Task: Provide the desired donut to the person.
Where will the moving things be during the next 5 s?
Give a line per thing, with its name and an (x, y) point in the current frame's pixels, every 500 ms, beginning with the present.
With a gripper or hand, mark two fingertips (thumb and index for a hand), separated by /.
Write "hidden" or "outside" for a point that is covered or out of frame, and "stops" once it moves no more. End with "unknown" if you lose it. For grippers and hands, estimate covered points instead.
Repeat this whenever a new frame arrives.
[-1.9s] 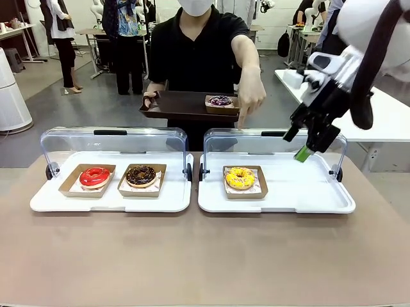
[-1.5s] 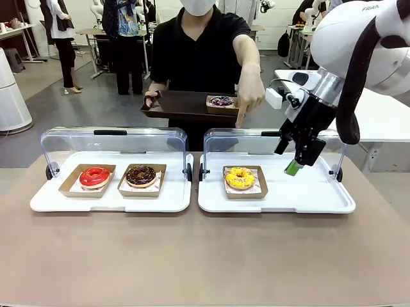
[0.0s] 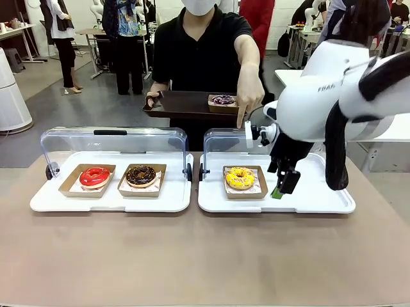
yellow donut in paper box: (244, 182) (244, 182) (244, 182) (244, 182) (244, 182) (244, 182) (244, 182) (244, 182) (244, 182) (245, 181) (241, 171)
robot's right gripper: (271, 172)/(276, 196) (265, 187)/(268, 209) (260, 183)/(262, 203) (260, 184)/(262, 204) (262, 187)/(264, 207) (259, 181)/(261, 201) (258, 183)/(261, 202) (258, 187)/(260, 204) (257, 197)/(258, 199) (257, 197)/(257, 199) (253, 194)/(253, 195)

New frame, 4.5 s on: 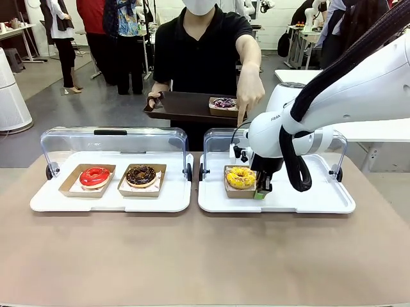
yellow donut in paper box: (245, 181) (241, 171) (236, 160) (232, 144) (227, 113) (225, 111) (226, 111) (227, 112) (226, 111) (195, 103) (173, 104)
purple donut in paper box: (225, 107) (225, 107) (225, 106) (225, 105) (225, 102) (226, 101) (231, 108) (235, 113) stops
dark brown serving tray: (196, 106) (196, 106) (196, 107) (196, 106) (196, 104) (195, 103) (195, 110) (196, 116) stops
hand on the left: (160, 95)/(153, 107) (160, 95)/(153, 107) (159, 95)/(153, 107) (158, 95)/(152, 107) (156, 93)/(149, 104) (153, 93)/(145, 104) (149, 99)/(140, 112) (147, 103)/(138, 118) stops
hand on the right: (239, 106)/(239, 127) (240, 102)/(241, 120) (242, 98)/(244, 114) (244, 95)/(246, 108) (247, 94)/(251, 106) (252, 93)/(254, 106) (255, 99)/(259, 113) (256, 104)/(262, 119) stops
robot's right gripper: (257, 197)/(257, 199) (253, 194)/(253, 195) (249, 188)/(249, 188) (250, 160)/(250, 161) (241, 126)/(241, 126) (240, 124)/(239, 124) (240, 124)/(240, 124) (240, 124)/(240, 124) (239, 123)/(239, 124) (206, 103)/(206, 103) (180, 118)/(180, 118)

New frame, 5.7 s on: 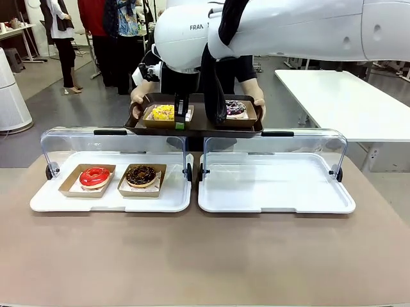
yellow donut in paper box: (167, 116) (168, 114) (168, 117) (167, 117) (166, 115) (165, 114) (163, 113) (164, 111) (172, 102) (203, 95) (250, 93)
purple donut in paper box: (234, 113) (234, 112) (233, 114) (231, 114) (230, 113) (227, 112) (225, 110) (225, 108) (228, 100) (250, 91) (281, 84)
dark brown serving tray: (195, 114) (194, 113) (193, 115) (192, 115) (191, 114) (189, 113) (187, 113) (188, 111) (194, 103) (221, 96) (258, 91)
hand on the left: (142, 101)/(137, 117) (142, 100)/(137, 116) (140, 102)/(136, 118) (139, 102)/(135, 118) (138, 102)/(134, 118) (137, 101)/(132, 117) (135, 101)/(130, 117) (135, 98)/(131, 114) (143, 92)/(138, 106) (172, 88)/(168, 103) (218, 91)/(223, 104)
hand on the right: (255, 103)/(261, 118) (254, 102)/(260, 116) (253, 103)/(259, 118) (252, 103)/(258, 118) (250, 102)/(257, 118) (249, 101)/(255, 117) (248, 101)/(253, 115) (247, 99)/(253, 113) (248, 93)/(254, 106) (265, 83)/(270, 94) (284, 76)/(290, 83)
robot's right gripper: (179, 129)/(179, 129) (182, 121)/(180, 134) (181, 114)/(178, 131) (181, 113)/(178, 131) (181, 113)/(178, 131) (212, 91)/(211, 110) (283, 87)/(287, 107) (306, 107)/(310, 128) stops

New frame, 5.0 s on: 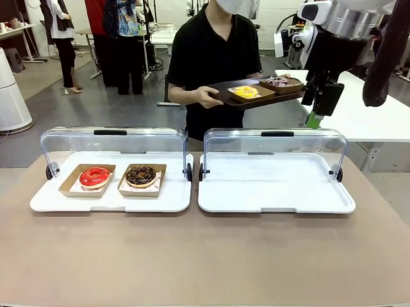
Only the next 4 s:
yellow donut in paper box: (250, 93) (287, 93) (311, 98) (334, 103) (354, 108) (367, 113) stops
purple donut in paper box: (281, 84) (297, 79) (308, 85) (320, 90) (332, 95) (345, 100) stops
dark brown serving tray: (258, 91) (284, 88) (304, 94) (324, 100) (341, 105) (353, 110) stops
hand on the left: (218, 91)/(223, 104) (261, 94)/(265, 104) (295, 103)/(296, 111) (329, 112)/(327, 119) (356, 118)/(355, 126) (371, 122)/(379, 130) stops
hand on the right: (284, 76)/(290, 83) (291, 70)/(296, 75) (301, 76)/(301, 81) (310, 82)/(307, 87) (319, 87)/(316, 91) (327, 92)/(332, 93) stops
robot's right gripper: (306, 106)/(311, 127) (324, 97)/(334, 114) (381, 74)/(402, 91) (389, 74)/outside (399, 76)/outside (406, 97)/outside (400, 105)/outside stops

